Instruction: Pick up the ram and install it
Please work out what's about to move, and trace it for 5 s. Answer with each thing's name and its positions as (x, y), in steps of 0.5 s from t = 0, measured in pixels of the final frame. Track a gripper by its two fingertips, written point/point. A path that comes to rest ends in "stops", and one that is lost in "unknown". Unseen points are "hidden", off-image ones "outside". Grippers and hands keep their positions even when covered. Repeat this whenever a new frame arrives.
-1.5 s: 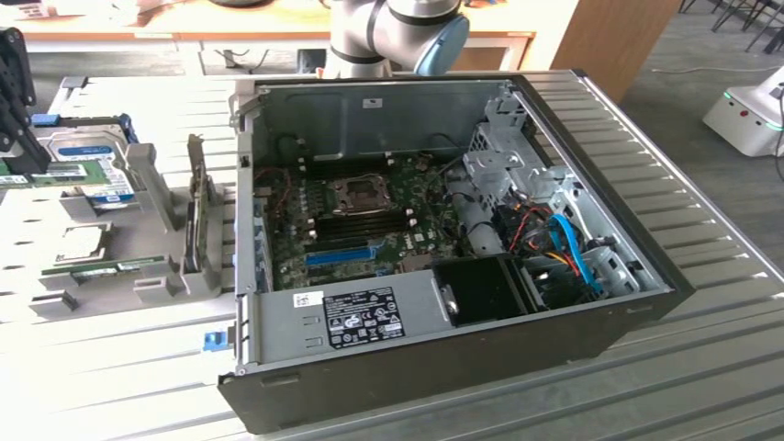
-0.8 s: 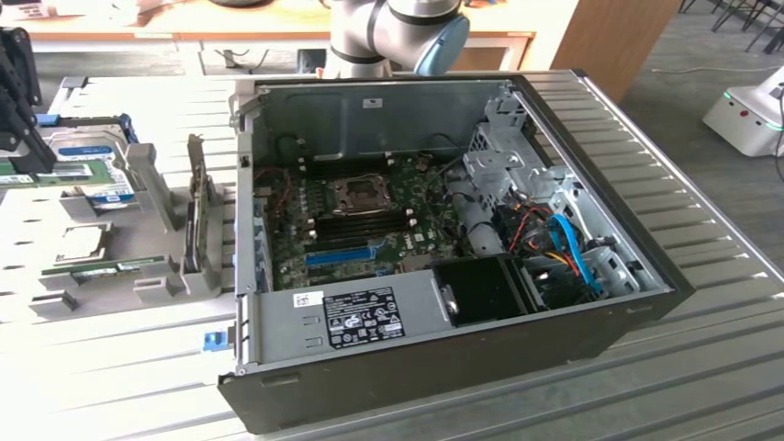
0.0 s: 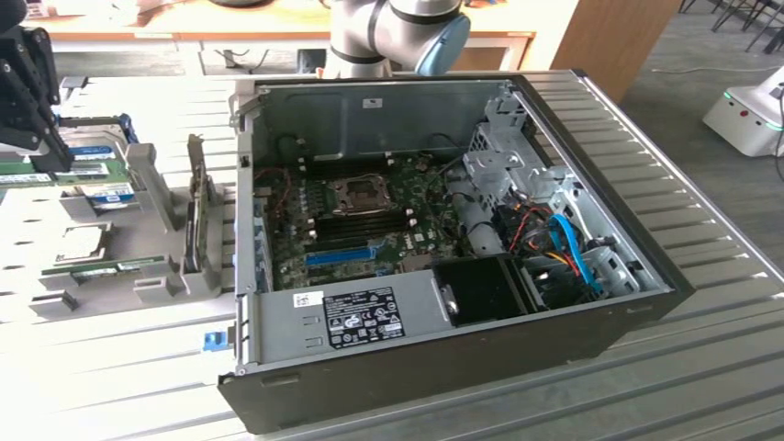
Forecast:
green RAM stick: (34, 173) (49, 172) (65, 171) (80, 170) (95, 169) (115, 168) (135, 167) (155, 165) (172, 164) (194, 162) (214, 161)
black two-finger gripper: (53, 172)/(55, 167) (68, 170)/(71, 165) (84, 169)/(86, 164) (100, 168)/(101, 163) (116, 167)/(117, 162) (136, 166)/(137, 161) (156, 164)/(157, 159) (177, 162)/(178, 157) (194, 161)/(195, 157) (216, 160)/(217, 155) (234, 158)/(235, 154)

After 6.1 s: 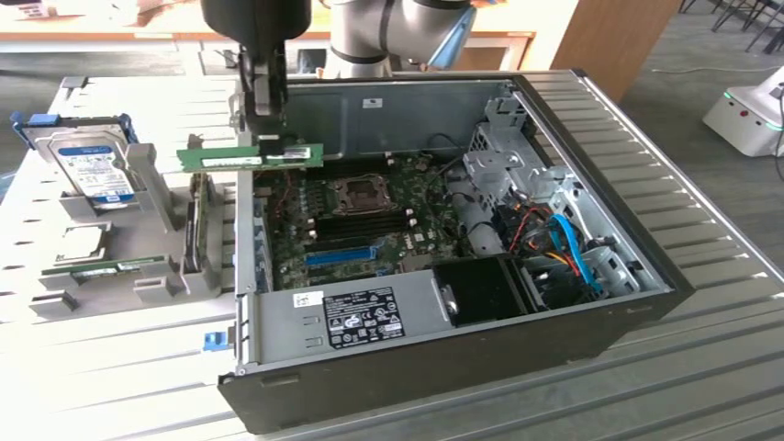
green RAM stick: (251, 158) (266, 157) (278, 157) (291, 156) (308, 154) (326, 153) (341, 152) (354, 152) (364, 151) stops
black two-finger gripper: (272, 156)/(272, 151) (287, 154)/(287, 149) (300, 153)/(300, 148) (313, 152)/(313, 147) (331, 151)/(331, 146) (348, 149)/(348, 145) (364, 149)/(364, 144) (378, 148)/(378, 143) (388, 147)/(388, 142) stops

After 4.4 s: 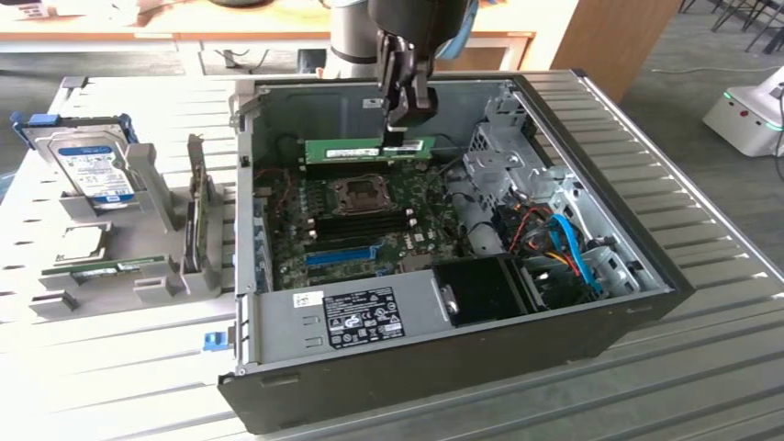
green RAM stick: (370, 149) (370, 149) (369, 148) (369, 146) (368, 143) (367, 140) (365, 136) (365, 133) stops
black two-finger gripper: (393, 146)/(393, 141) (393, 146)/(393, 141) (393, 145)/(393, 140) (392, 143)/(392, 138) (391, 140)/(391, 135) (390, 137)/(390, 132) (389, 133)/(389, 128) (387, 129)/(387, 124) stops

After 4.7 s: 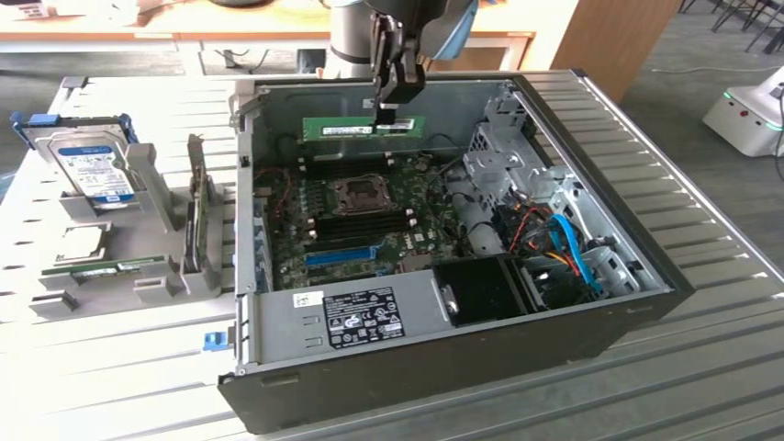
green RAM stick: (363, 129) (363, 131) (363, 133) (364, 135) (364, 139) (364, 142) (363, 144) stops
black two-finger gripper: (385, 125)/(385, 120) (385, 127)/(385, 122) (385, 129)/(385, 124) (385, 131)/(385, 126) (385, 135)/(385, 130) (385, 138)/(385, 134) (384, 140)/(384, 135) stops

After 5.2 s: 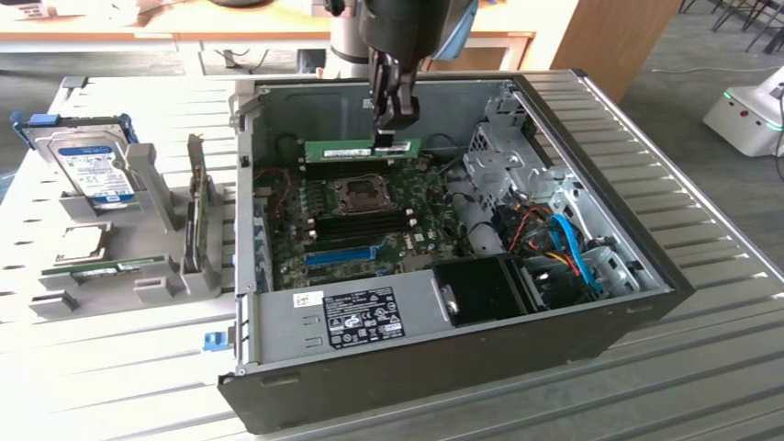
green RAM stick: (363, 151) (363, 156) (362, 160) (361, 164) (361, 167) (361, 170) (361, 174) (360, 177) (360, 180) stops
black two-finger gripper: (383, 147)/(383, 142) (383, 152)/(383, 147) (382, 157)/(382, 152) (381, 162)/(381, 157) (381, 166)/(381, 161) (381, 169)/(381, 164) (380, 172)/(380, 167) (380, 176)/(380, 171) (379, 179)/(379, 174) stops

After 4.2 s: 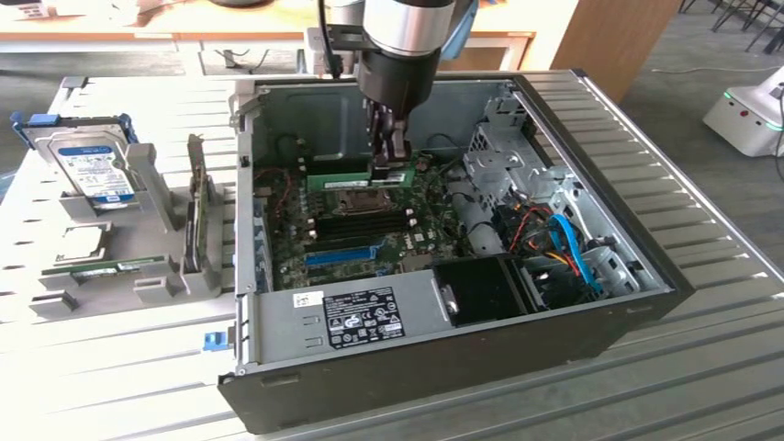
green RAM stick: (360, 181) (360, 184) (360, 186) (359, 189) (359, 191) (359, 194) (359, 197) (359, 200) (359, 202) stops
black two-finger gripper: (379, 180)/(379, 175) (378, 183)/(378, 178) (378, 185)/(378, 180) (378, 187)/(378, 183) (377, 190)/(377, 185) (377, 193)/(377, 188) (377, 195)/(377, 190) (377, 198)/(377, 194) stops

